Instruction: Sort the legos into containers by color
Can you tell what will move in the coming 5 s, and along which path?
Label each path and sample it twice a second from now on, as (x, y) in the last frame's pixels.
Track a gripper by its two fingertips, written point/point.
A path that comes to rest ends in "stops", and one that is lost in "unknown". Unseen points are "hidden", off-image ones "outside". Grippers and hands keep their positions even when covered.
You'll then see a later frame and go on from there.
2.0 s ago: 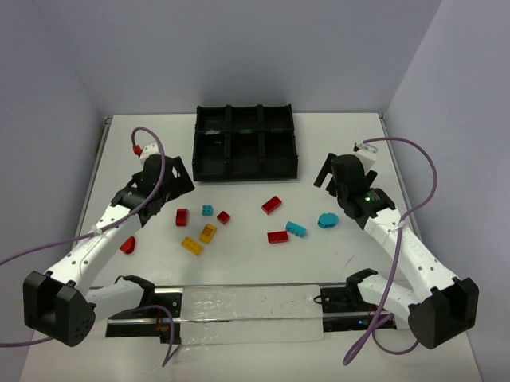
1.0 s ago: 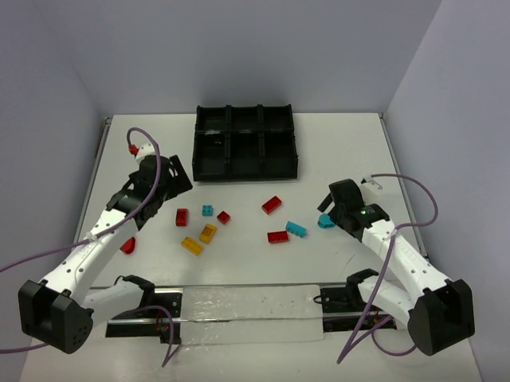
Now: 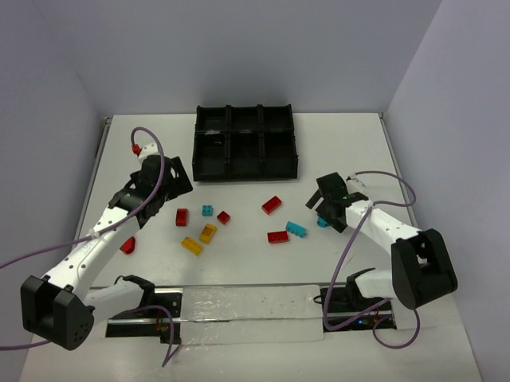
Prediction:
teal rounded brick: (327, 220) (320, 216) (319, 213) (310, 199) (287, 171) (276, 159) (276, 150) stops
long teal brick: (296, 229) (296, 229) (296, 229) (296, 229) (296, 229) (296, 229) (296, 229) (296, 229) (296, 229) (296, 230) (293, 219)
robot's right gripper: (314, 207)/(334, 224) (315, 207)/(329, 216) (315, 207)/(325, 213) (307, 190)/(318, 196) (280, 158)/(292, 162) (264, 144)/(288, 151) (283, 164)/(309, 170) (287, 217)/(312, 215) (289, 229)/(310, 224) (291, 226)/(301, 224) (287, 209)/(297, 208)

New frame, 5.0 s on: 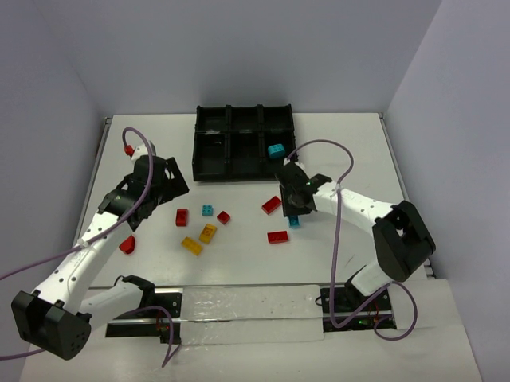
long teal brick: (293, 219) (279, 162) (285, 160) (285, 159) (285, 159) (285, 159) (285, 159) (285, 159) hidden (285, 159) (285, 159)
small teal square brick: (207, 210) (207, 210) (207, 210) (207, 210) (207, 210) (207, 210) hidden hidden hidden (274, 159) (272, 157)
robot's left gripper: (156, 194)/(183, 183) (156, 195)/(183, 185) (159, 201)/(185, 190) (158, 207)/(183, 194) (145, 208)/(168, 191) stops
robot's right gripper: (288, 213)/(297, 212) (276, 154)/(285, 155) (271, 147)/(293, 149) (228, 183)/(253, 179) (202, 210)/(226, 204) (194, 209)/(214, 204) (201, 213)/(210, 211) (209, 194)/(219, 192) (268, 158)/(278, 160) (266, 151)/(288, 155) (276, 166)/(299, 170)

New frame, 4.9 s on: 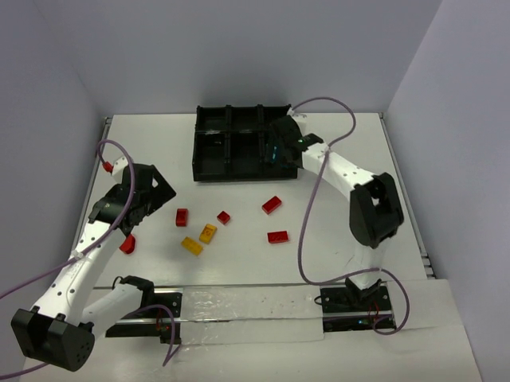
red rectangular brick: (272, 205) (272, 205) (271, 205) (263, 206) (249, 177) (248, 165) stops
robot's left gripper: (146, 208)/(169, 191) (148, 207)/(171, 191) (148, 207)/(172, 191) (148, 207)/(171, 191) (148, 208)/(171, 191) (147, 207)/(171, 191) (146, 207)/(170, 191) (148, 209)/(171, 193) (152, 208)/(175, 193) (155, 207)/(178, 191) (157, 207)/(181, 192)
robot's right gripper: (272, 159)/(295, 163) (263, 193)/(288, 197) (255, 204)/(278, 207) (257, 202)/(266, 203) (248, 177)/(257, 178) (243, 154)/(252, 155) (236, 151)/(258, 152) (265, 186)/(291, 190) (274, 233)/(300, 242) (264, 237)/(287, 249) (248, 229)/(272, 240)

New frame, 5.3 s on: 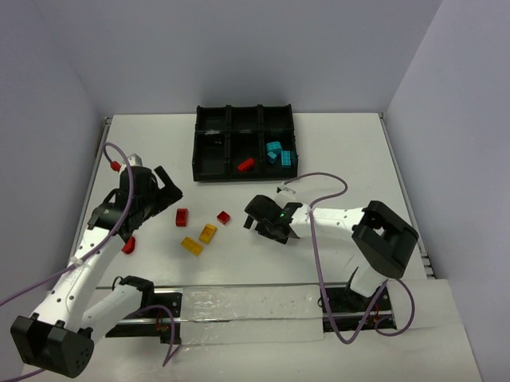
red rectangular brick: hidden (272, 225) (269, 224) hidden (248, 158) (246, 152) stops
small red square brick: (223, 217) (223, 217) (223, 217) (223, 217) (223, 217) (223, 217) (223, 217) (223, 217) (227, 213) (240, 186) (249, 163)
robot's left gripper: (157, 206)/(180, 191) (157, 206)/(181, 192) (157, 206)/(181, 192) (156, 208)/(180, 195) (154, 212)/(179, 198) (156, 212)/(180, 198) (153, 213)/(176, 197) (154, 214)/(178, 198) (155, 214)/(178, 198) stops
robot's right gripper: (251, 224)/(275, 234) (257, 217)/(278, 225) (265, 219)/(275, 222) (250, 173)/(260, 175) (237, 146)/(256, 151) (238, 155)/(262, 159) (208, 206)/(233, 199) (212, 221)/(230, 213) (219, 218)/(229, 214) (240, 183)/(250, 183) (236, 145)/(252, 147)

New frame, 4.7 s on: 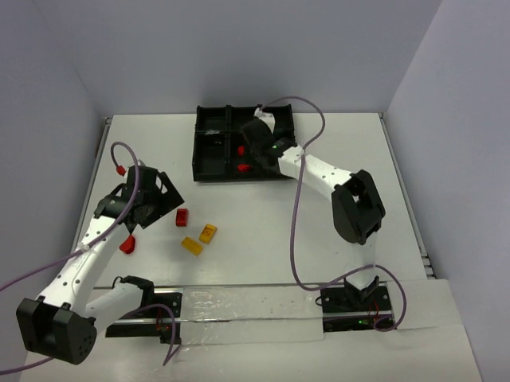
small red square brick: (247, 163) (251, 162) (251, 149) stops
red curved-top brick: (182, 217) (182, 217) (182, 217) (182, 217) (187, 217) (199, 200) (230, 151) (250, 154) (241, 153) stops
robot's left gripper: (158, 216)/(181, 201) (158, 217)/(182, 203) (166, 213)/(189, 201) (174, 215)/(195, 206) (182, 217)/(195, 212) (192, 203)/(201, 200) (232, 143)/(240, 140) (237, 149)/(258, 142) (197, 157)/(222, 148) (141, 235)/(161, 215) (130, 243)/(147, 221)
robot's right gripper: (246, 159)/(256, 160) (234, 149)/(256, 151) (244, 142)/(269, 144) (266, 163)/(294, 167) (272, 167)/(300, 172) (277, 169)/(305, 174) (299, 184)/(328, 191) (312, 193)/(340, 202) (309, 197)/(338, 205) (300, 201)/(328, 206) (295, 206)/(322, 209)

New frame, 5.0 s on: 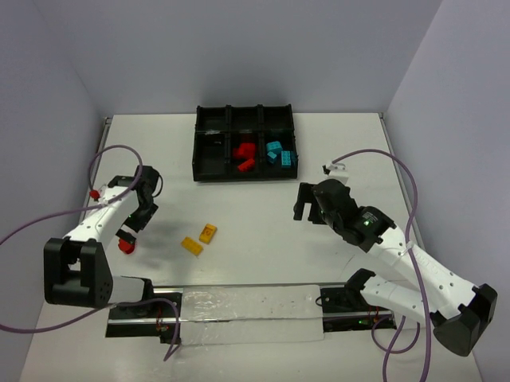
red rounded brick: (127, 243) (127, 243) (127, 243) (127, 242) (132, 223) (133, 219) (133, 219) (134, 219) (137, 215) (162, 177) (226, 150)
robot's left gripper: (128, 242)/(144, 221) (117, 246)/(130, 222) (121, 253)/(133, 229) (127, 251)/(139, 228) (151, 220)/(169, 202) (145, 207)/(165, 189) (127, 222)/(147, 203) (125, 226)/(141, 207) (130, 219)/(138, 209) (151, 174)/(162, 166) (226, 146)/(238, 141)

